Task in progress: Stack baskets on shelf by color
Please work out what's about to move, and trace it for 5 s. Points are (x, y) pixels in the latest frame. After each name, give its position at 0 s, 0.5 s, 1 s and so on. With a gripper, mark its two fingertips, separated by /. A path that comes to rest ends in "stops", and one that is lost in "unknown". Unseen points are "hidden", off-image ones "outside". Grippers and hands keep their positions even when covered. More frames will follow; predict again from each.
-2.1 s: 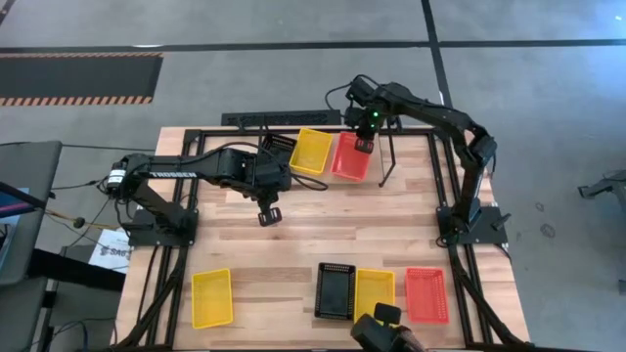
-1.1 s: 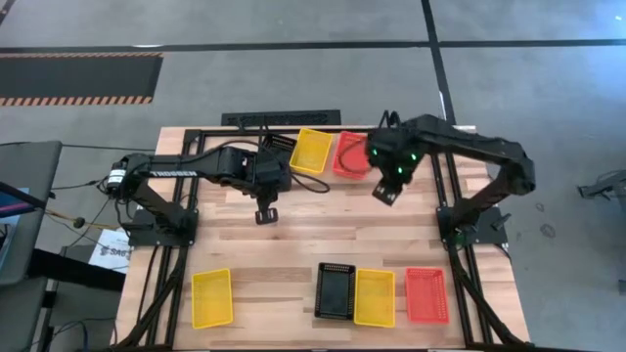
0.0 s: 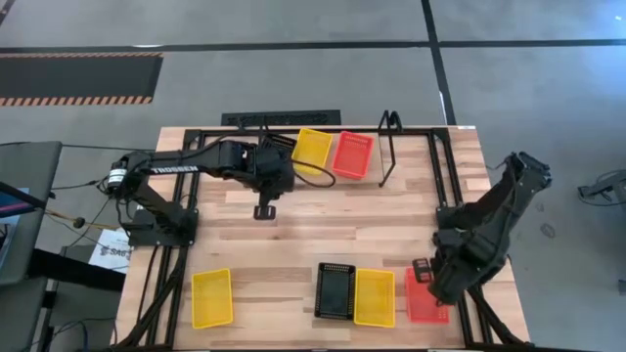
red plastic basket: (426, 295) (426, 295) (426, 297) (426, 299) (424, 290) (397, 233) (379, 170) (379, 119) (351, 124) (346, 142) (346, 143)
robot's right gripper: (438, 271)/(447, 270) (442, 281)/(452, 279) (435, 287)/(449, 285) (433, 289)/(444, 288) (439, 285)/(440, 285) (416, 221)/(416, 221) (374, 145)/(375, 145) (398, 96)/(399, 96) (359, 119)/(359, 119) (358, 132)/(359, 132) (360, 141)/(360, 141)

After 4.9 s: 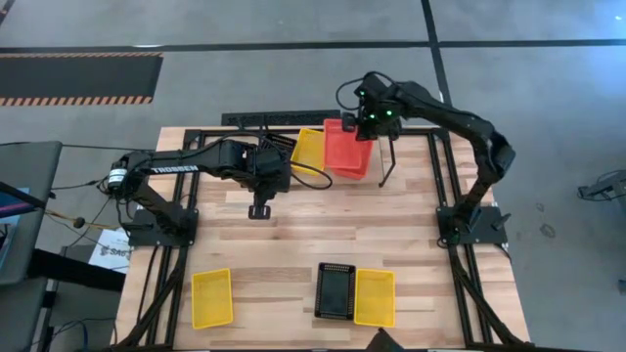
red plastic basket: (343, 144) (356, 138) (355, 149) (354, 154) stops
robot's right gripper: (355, 139)/(355, 139) (369, 137)/(369, 137) (369, 148)/(369, 148) (366, 149)/(368, 149) (365, 148)/(369, 149) (356, 130)/(361, 131) (343, 152)/(345, 150) (350, 164)/(350, 164) (360, 159)/(360, 159) (366, 152)/(366, 152) (362, 152)/(362, 152)

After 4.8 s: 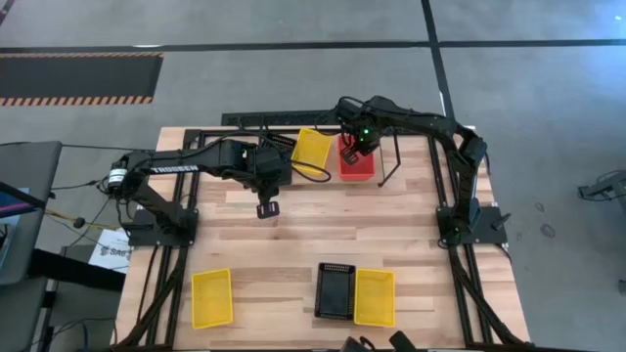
robot's right gripper: (364, 154)/(364, 154) (366, 147)/(366, 147) (369, 146)/(369, 146) (332, 139)/(332, 139) (315, 158)/(315, 158) (318, 171)/(318, 171) (329, 170)/(329, 170) (318, 145)/(318, 145) (320, 144)/(320, 144) stops

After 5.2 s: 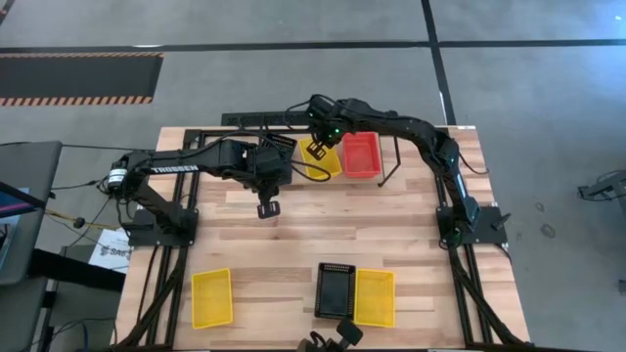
robot's right gripper: (323, 143)/(323, 143) (327, 150)/(327, 150) (328, 146)/(328, 146) (325, 138)/(325, 138) (319, 134)/(319, 134) (318, 121)/(318, 121) (318, 129)/(318, 129) (315, 128)/(315, 128) (290, 142)/(290, 142) (280, 153)/(280, 153) (282, 161)/(282, 161)

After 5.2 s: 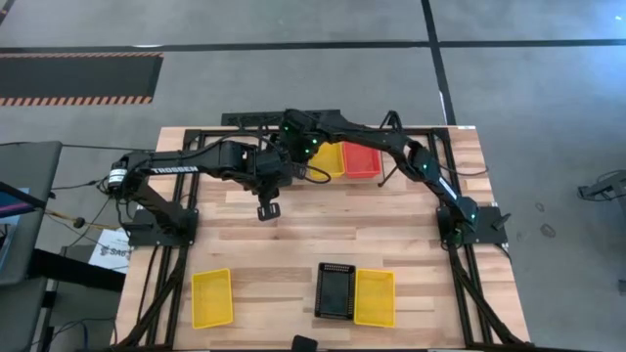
robot's right gripper: (292, 162)/(292, 162) (285, 155)/(285, 155) (285, 157)/(285, 157) (285, 161)/(285, 161) (282, 161)/(282, 161) (283, 176)/(283, 176) (291, 174)/(291, 174) (290, 167)/(290, 167) (286, 159)/(286, 159) (284, 147)/(284, 147) (283, 150)/(283, 150)

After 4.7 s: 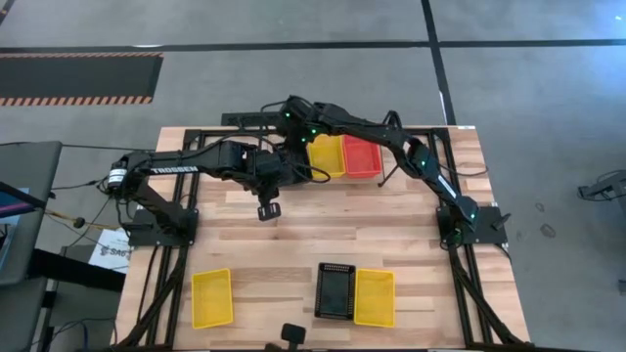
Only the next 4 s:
yellow plastic basket: (212, 298) (212, 298) (212, 298) (212, 298) (212, 298) (212, 298) (212, 298) (224, 286) (252, 255)
robot's left gripper: (278, 193)/(278, 193) (278, 193)/(278, 193) (250, 201)/(250, 201) (218, 222)/(218, 222) (232, 257)/(233, 259) (212, 265)/(214, 274) (210, 264)/(211, 274) (222, 266)/(222, 267) (249, 241)/(249, 241)
robot's right gripper: (282, 149)/(282, 149) (285, 151)/(285, 151) (318, 108)/(318, 108) (353, 97)/(353, 97) (353, 116)/(353, 116) (338, 126)/(338, 126) stops

